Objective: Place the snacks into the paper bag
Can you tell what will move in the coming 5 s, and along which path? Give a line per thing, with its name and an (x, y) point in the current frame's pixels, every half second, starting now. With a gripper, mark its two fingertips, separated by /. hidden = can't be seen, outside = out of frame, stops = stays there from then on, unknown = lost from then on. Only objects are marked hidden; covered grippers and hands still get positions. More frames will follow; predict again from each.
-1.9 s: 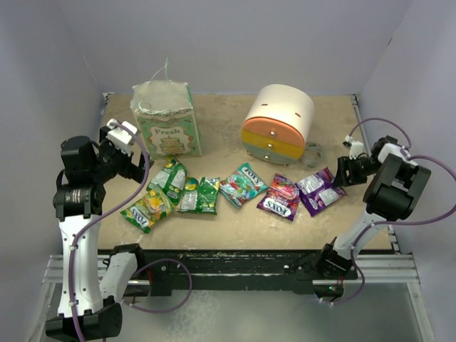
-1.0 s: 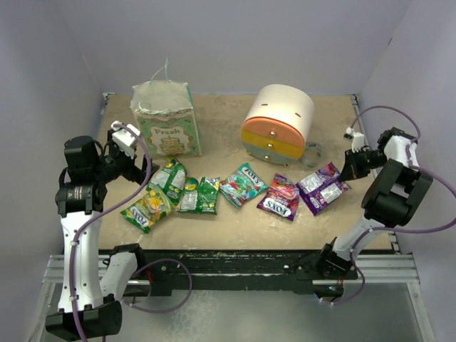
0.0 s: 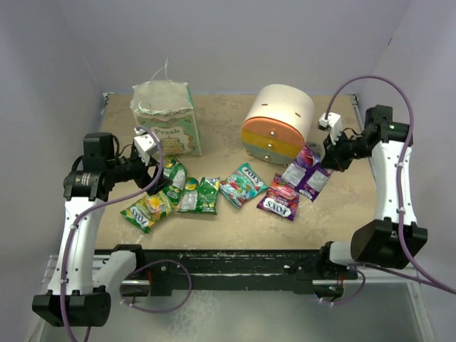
purple snack packet with white labels: (308, 173) (265, 163) (237, 154) (232, 154) (227, 153) (204, 128) (174, 96) (161, 78) (147, 70) (152, 74) (160, 81)
robot's left gripper: (159, 163)/(173, 181) (182, 157)/(191, 176) (216, 125)/(223, 145) (229, 131)/(232, 138) (229, 137)/(229, 137) (202, 115)/(202, 115) (172, 86)/(172, 86) (162, 62)/(162, 62) (144, 56)/(144, 56) (153, 62)/(153, 62) (159, 68)/(159, 68)
robot's right gripper: (320, 165)/(320, 165) (278, 155)/(278, 154) (248, 141)/(248, 141) (241, 139)/(241, 139) (240, 138)/(240, 137) (251, 146)/(257, 122) (265, 163)/(272, 141) (275, 177)/(283, 158) (279, 177)/(288, 159) (281, 175)/(291, 158) (283, 174)/(293, 157)

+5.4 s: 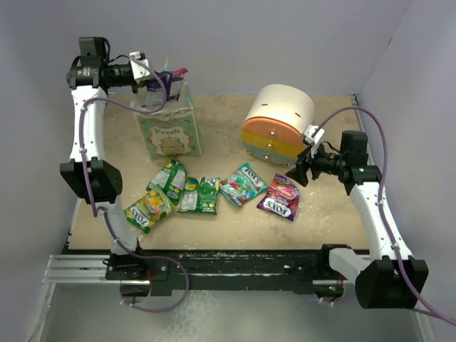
purple snack packet with white labels: (165, 88) (166, 97) (165, 103) hidden hidden hidden hidden hidden hidden hidden hidden
green Fresh paper bag: (167, 120) (167, 120) (167, 120) (166, 118) (166, 117) (169, 110) (175, 100) stops
robot's left gripper: (164, 76)/(164, 76) (166, 87)/(166, 87) (166, 91)/(166, 91) (163, 82)/(164, 88) (156, 71)/(160, 83) (150, 81)/(158, 97) (141, 90)/(155, 99) (139, 87)/(155, 89) (148, 90)/(159, 88) (156, 89)/(159, 87) (159, 90)/(159, 90)

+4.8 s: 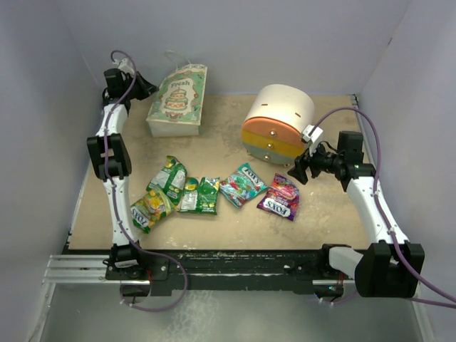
green Fresh paper bag: (177, 101) (177, 102) (176, 103) (176, 103) (174, 104) (171, 106) stops
robot's left gripper: (158, 88)/(158, 88) (162, 96)/(162, 96) (150, 95)/(155, 97) (140, 103)/(154, 103) (152, 117)/(159, 116) (154, 127)/(160, 126) (153, 131)/(160, 131) (154, 135)/(160, 136) (154, 137)/(161, 138) (152, 133)/(162, 135) (144, 99)/(156, 99)
robot's right gripper: (288, 172)/(300, 156) (288, 172)/(300, 156) (283, 150)/(295, 133) (233, 115)/(246, 97) (197, 112)/(213, 98) (198, 125)/(214, 113) (197, 126)/(212, 115) (194, 117)/(208, 106) (195, 126)/(207, 117) (198, 132)/(208, 123) (203, 141)/(211, 132)

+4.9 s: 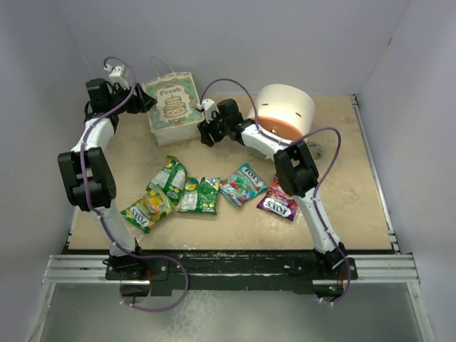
green Fresh paper bag: (173, 108) (174, 108) (174, 108) (175, 108) (178, 109) (184, 115) (190, 121) (195, 126) (196, 128) (201, 123) (206, 119)
robot's left gripper: (145, 100)/(156, 101) (138, 93)/(149, 89) (144, 95)/(150, 91) (149, 94)/(149, 93) (152, 93)/(152, 93) (157, 93)/(157, 93) (163, 100)/(163, 100) (168, 102)/(168, 102) (169, 105)/(169, 105) (170, 106)/(170, 106) (182, 94)/(182, 94)
robot's right gripper: (203, 141)/(211, 132) (200, 137)/(209, 127) (197, 135)/(205, 124) (199, 139)/(206, 129) (197, 135)/(205, 123) (207, 103)/(219, 90) (215, 95)/(231, 84) (211, 97)/(219, 90) (212, 104)/(214, 100) (214, 101)/(214, 101) (220, 87)/(221, 87)

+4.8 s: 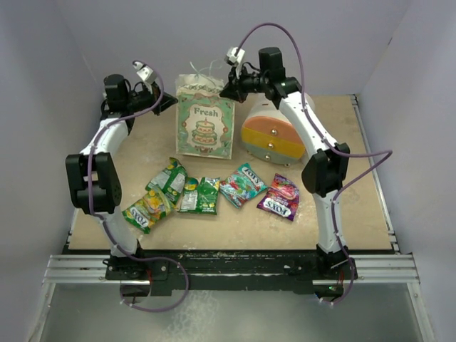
green Fresh paper bag: (205, 118) (207, 121) (208, 125) (209, 127) stops
robot's left gripper: (178, 100)/(178, 100) (181, 102)/(181, 102) (174, 110)/(179, 116) (152, 102)/(167, 114) (169, 83)/(186, 88) (175, 101)/(182, 102) (181, 106)/(181, 106) (181, 109)/(181, 109) (182, 110)/(182, 110) (181, 111)/(181, 111) (180, 107)/(185, 109)
robot's right gripper: (219, 95)/(219, 94) (216, 99)/(216, 99) (210, 123)/(210, 123) (215, 136)/(215, 135) (208, 143)/(209, 142) (205, 148)/(206, 144) (205, 132)/(210, 114) (226, 104)/(240, 89) (228, 105)/(240, 92) (228, 100)/(230, 98) (227, 101)/(228, 100)

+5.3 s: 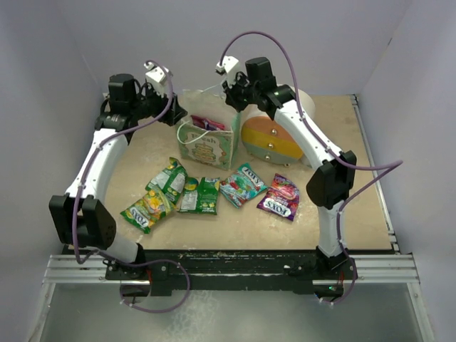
purple snack packet with white labels: (207, 132) (208, 133) (208, 134) (210, 133) (210, 135) (208, 146) (208, 146) (207, 145) (207, 144) (207, 144) hidden
yellow-green Fox's snack packet: (148, 209) (148, 209) (148, 209) (149, 209) (148, 207) (141, 190) (137, 143) (162, 81) (197, 90) (200, 106) (206, 123)
robot's left gripper: (172, 102)/(187, 112) (129, 122)/(150, 136) (133, 186)/(146, 195) (143, 199)/(150, 206) (148, 201)/(151, 204) (143, 188)/(143, 188) (128, 138)/(128, 138) (154, 80)/(154, 80) (191, 91)/(191, 91) (192, 105)/(192, 105) (200, 119)/(200, 119)
robot's right gripper: (227, 102)/(227, 101) (227, 103)/(227, 103) (228, 104)/(228, 104) (226, 107)/(226, 107) (226, 110)/(226, 109) stops

